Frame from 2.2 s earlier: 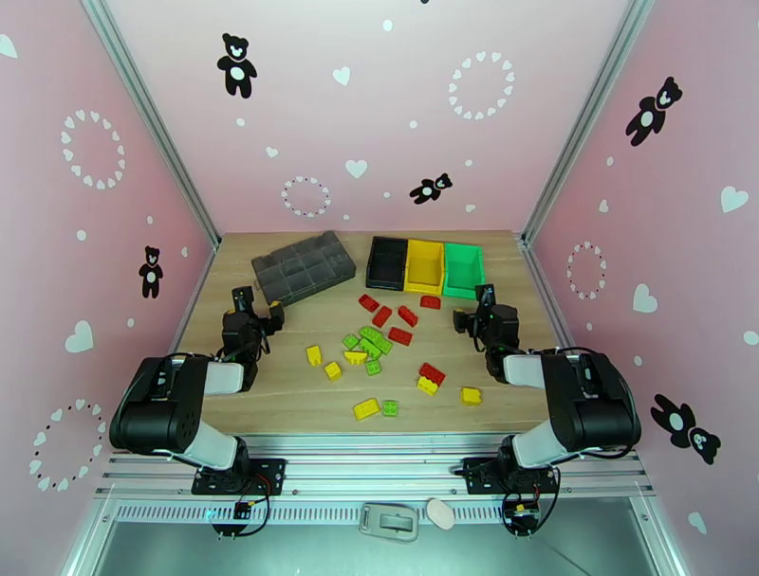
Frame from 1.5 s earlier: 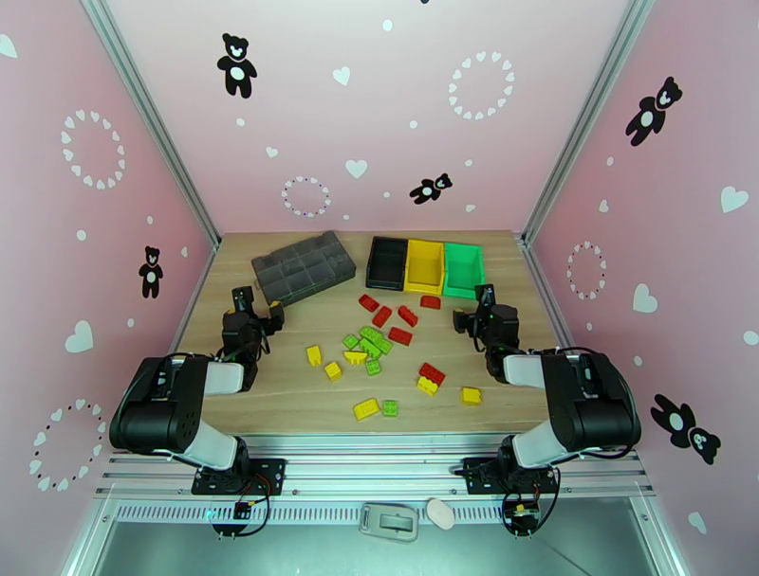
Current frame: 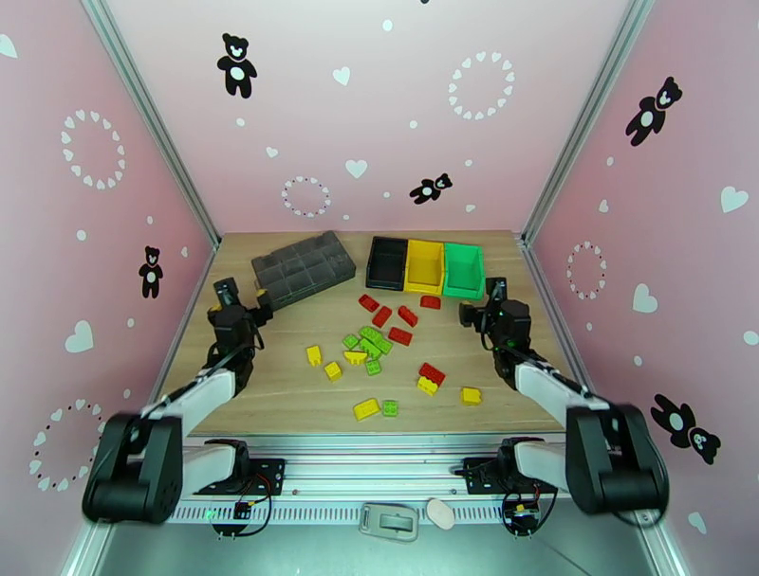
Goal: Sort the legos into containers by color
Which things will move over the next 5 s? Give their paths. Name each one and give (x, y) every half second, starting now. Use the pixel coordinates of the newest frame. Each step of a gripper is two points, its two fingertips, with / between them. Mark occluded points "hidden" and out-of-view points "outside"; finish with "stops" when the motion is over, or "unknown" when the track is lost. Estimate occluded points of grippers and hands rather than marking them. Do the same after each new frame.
yellow lego brick: (314, 354) (314, 354) (314, 354) (314, 354) (315, 354) (315, 354) (346, 327) (397, 288) (426, 263) (429, 263) (428, 270)
left gripper: (213, 308)/(262, 292) (241, 318)/(283, 312) (268, 327)/(303, 332) (295, 337)/(324, 352) (301, 342)/(323, 354) (307, 347)/(323, 356) (338, 321)/(350, 328) (388, 280)/(398, 288) (418, 256)/(426, 264) (413, 245)/(434, 255) (408, 245)/(436, 260)
right gripper: (464, 302)/(511, 303) (444, 322)/(485, 314) (424, 341)/(458, 325) (404, 360)/(432, 335) (403, 359)/(430, 334) (401, 358)/(428, 332) (406, 333)/(436, 312) (422, 297)/(457, 285) (438, 291)/(476, 283) (446, 297)/(484, 292) (447, 304)/(485, 296)

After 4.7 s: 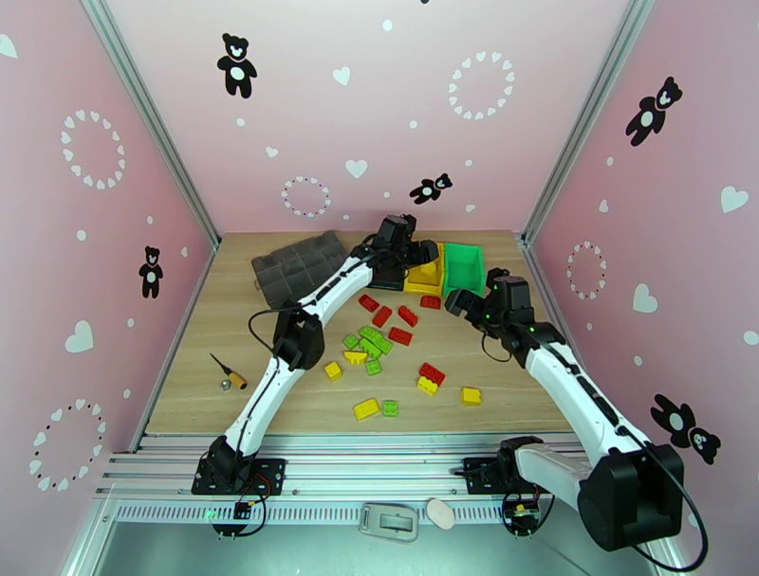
small yellow lego brick: (333, 370) (333, 370) (333, 370) (333, 370) hidden hidden hidden hidden hidden (420, 273) hidden
left gripper: (407, 243)/(435, 255) (409, 247)/(436, 264) (362, 274)/(387, 296) (280, 320)/(314, 332) (254, 343)/(291, 347) (272, 331)/(309, 335) (289, 319)/(327, 323) (310, 304)/(347, 309) (332, 289)/(367, 296) (343, 279)/(378, 288) (311, 305)/(346, 314)
right gripper: (448, 300)/(486, 294) (446, 307)/(484, 298) (409, 334)/(438, 313) (344, 353)/(359, 325) (323, 379)/(332, 354) (338, 357)/(346, 338) (354, 334)/(359, 321) (374, 309)/(382, 297) (396, 284)/(408, 272) (413, 266)/(429, 252) (395, 299)/(412, 276)

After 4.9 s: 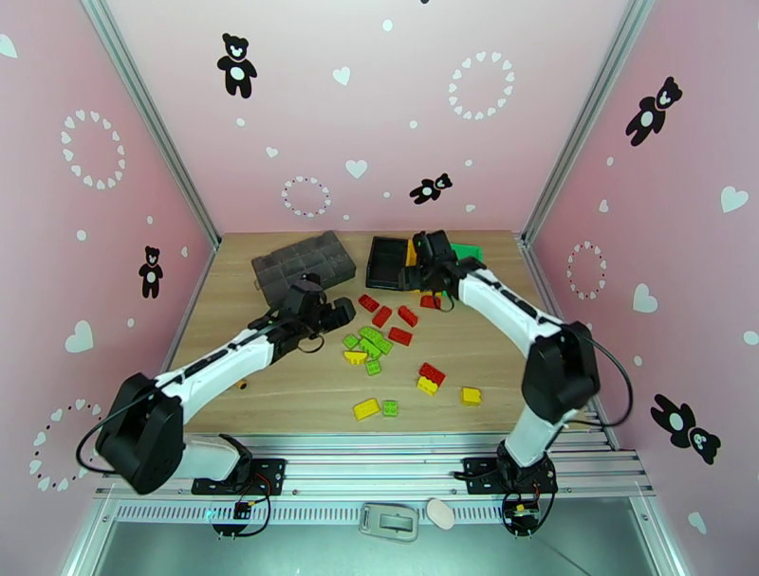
curved yellow lego brick: (355, 357) (355, 357) (355, 357) (355, 357) hidden hidden hidden hidden (416, 271) stops
small green lego brick: (372, 366) (372, 366) hidden hidden hidden hidden hidden hidden (377, 338) stops
green lego brick: (370, 334) (370, 334) (371, 333) (371, 332) hidden hidden hidden hidden (370, 315) stops
green lego brick: (370, 348) (370, 348) hidden hidden hidden hidden hidden hidden (374, 326) stops
small green lego brick: (383, 345) hidden hidden hidden hidden hidden hidden hidden (385, 322) stops
left gripper: (317, 299)/(352, 308) (287, 329)/(323, 335) (280, 330)/(316, 335) (274, 331)/(310, 335) (275, 331)/(311, 335) (283, 325)/(319, 329) (302, 311)/(338, 316) (326, 293)/(361, 300) (351, 276)/(384, 285) (346, 282)/(379, 294) (314, 318)/(347, 332)
right gripper: (401, 282)/(421, 261) (370, 367)/(376, 338) (361, 373)/(365, 343) (351, 379)/(355, 348) (352, 364)/(355, 345) (354, 354)/(356, 342) (365, 338)/(370, 326) (386, 306)/(395, 293) (407, 275)/(421, 260) (416, 267)/(436, 249) (395, 324)/(414, 298)

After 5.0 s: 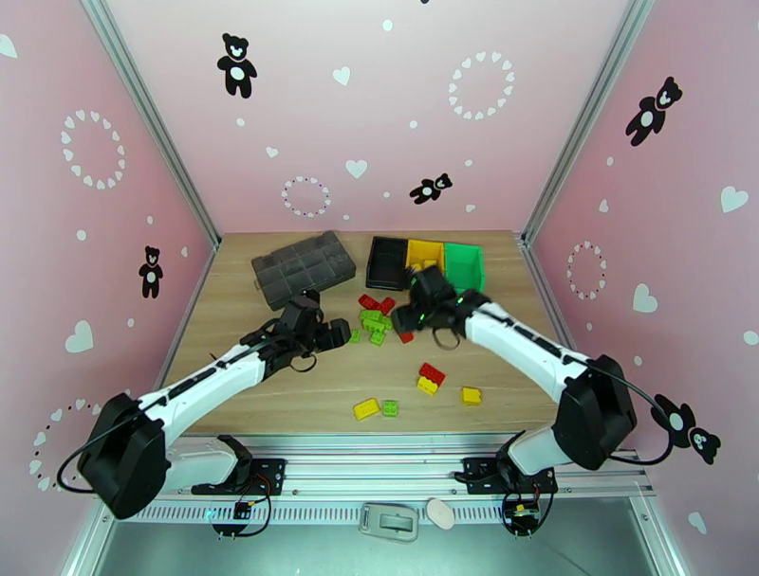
large yellow lego brick: (366, 409) (366, 409) hidden hidden hidden hidden hidden hidden (421, 268) stops
left gripper: (314, 318)/(347, 332) (281, 331)/(317, 338) (277, 330)/(313, 336) (274, 330)/(310, 334) (281, 331)/(318, 337) (308, 331)/(343, 339) (343, 288)/(377, 297) (360, 260)/(394, 269) (366, 268)/(400, 278) (352, 282)/(387, 294) (342, 303)/(375, 316)
right gripper: (395, 324)/(414, 298) (374, 420)/(363, 386) (369, 412)/(361, 386) (364, 404)/(359, 386) (366, 390)/(363, 377) (381, 361)/(379, 348) (410, 302)/(414, 291) (418, 266)/(426, 257) (414, 257)/(432, 243) (425, 281)/(447, 261) (416, 353)/(431, 326)

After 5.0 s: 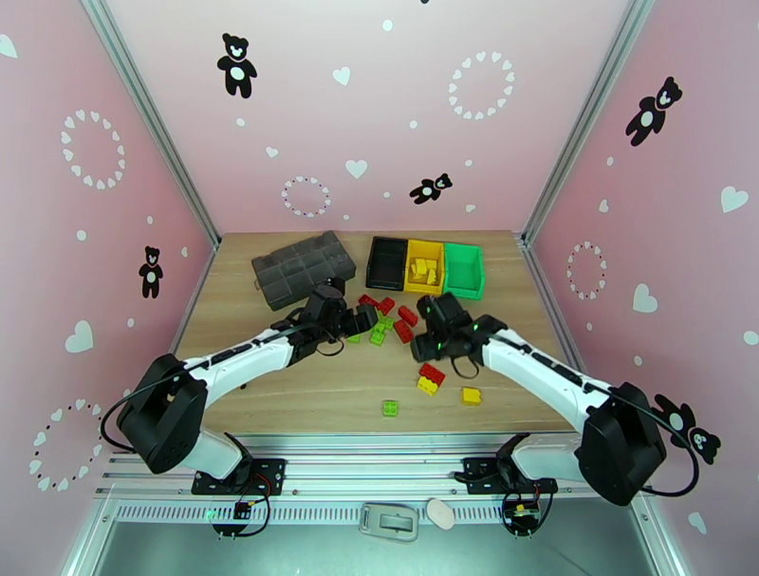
curved yellow lego brick: (427, 385) (427, 385) (427, 385) hidden hidden hidden hidden hidden hidden (433, 256) (433, 256)
left gripper: (342, 303)/(375, 316) (338, 305)/(371, 319) (336, 307)/(369, 321) (336, 307)/(369, 321) (351, 290)/(384, 305) (367, 274)/(400, 288) (383, 257)/(415, 271) (381, 269)/(413, 284) (380, 280)/(410, 297) (372, 294)/(403, 312) (372, 300)/(402, 318)
right gripper: (416, 353)/(431, 326) (419, 381)/(430, 353) (420, 402)/(428, 375) (416, 389)/(421, 377) (422, 349)/(428, 339) (427, 310)/(434, 300) (433, 270)/(441, 262) (437, 275)/(453, 263) (441, 280)/(464, 264) (447, 301)/(477, 282) (454, 354)/(484, 340)

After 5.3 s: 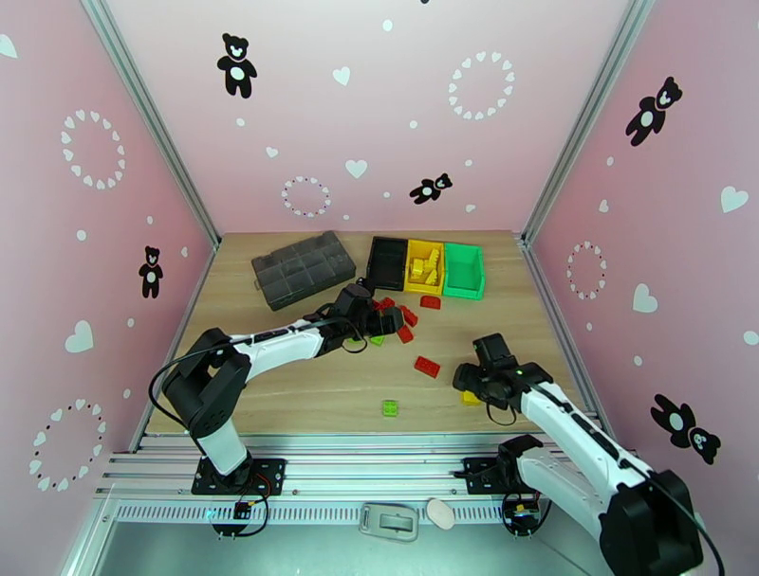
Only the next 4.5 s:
small yellow lego brick: (471, 396) (468, 395) hidden hidden hidden hidden hidden (419, 257) stops
left gripper: (371, 303)/(401, 321) (371, 302)/(402, 320) (374, 301)/(404, 319) (384, 280)/(416, 297) (381, 256)/(413, 268) (370, 245)/(402, 254) (363, 255)/(396, 266) (356, 266)/(389, 278) (359, 292)/(389, 309) (367, 327)/(392, 351)
right gripper: (458, 386)/(489, 375) (456, 393)/(474, 386) (454, 384)/(471, 377) (438, 338)/(453, 330) (426, 289)/(440, 282) (419, 258)/(434, 250) (417, 252)/(436, 243) (415, 247)/(438, 236) (416, 273)/(440, 257) (419, 319)/(441, 296)

